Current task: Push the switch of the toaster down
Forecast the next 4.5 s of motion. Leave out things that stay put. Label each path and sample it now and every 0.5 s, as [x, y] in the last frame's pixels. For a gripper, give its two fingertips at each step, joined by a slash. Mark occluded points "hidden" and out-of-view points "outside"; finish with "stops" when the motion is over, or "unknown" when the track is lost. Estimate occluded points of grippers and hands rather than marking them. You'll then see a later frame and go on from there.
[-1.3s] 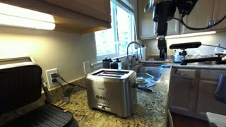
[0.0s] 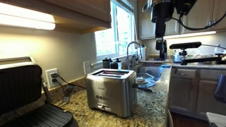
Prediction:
black toaster lever: [135, 85] [135, 85] [135, 85] [135, 85] [135, 85] [135, 85] [135, 87] [135, 90] [134, 94] [134, 96]
gripper: [159, 50]/[159, 50] [154, 58]/[152, 61] [151, 68]/[147, 72] [151, 69]/[147, 73] [148, 75]/[145, 80] [142, 79]/[141, 81] [137, 82]/[137, 83] [135, 87]/[135, 88] [136, 90]/[136, 90] [136, 96]/[136, 96]

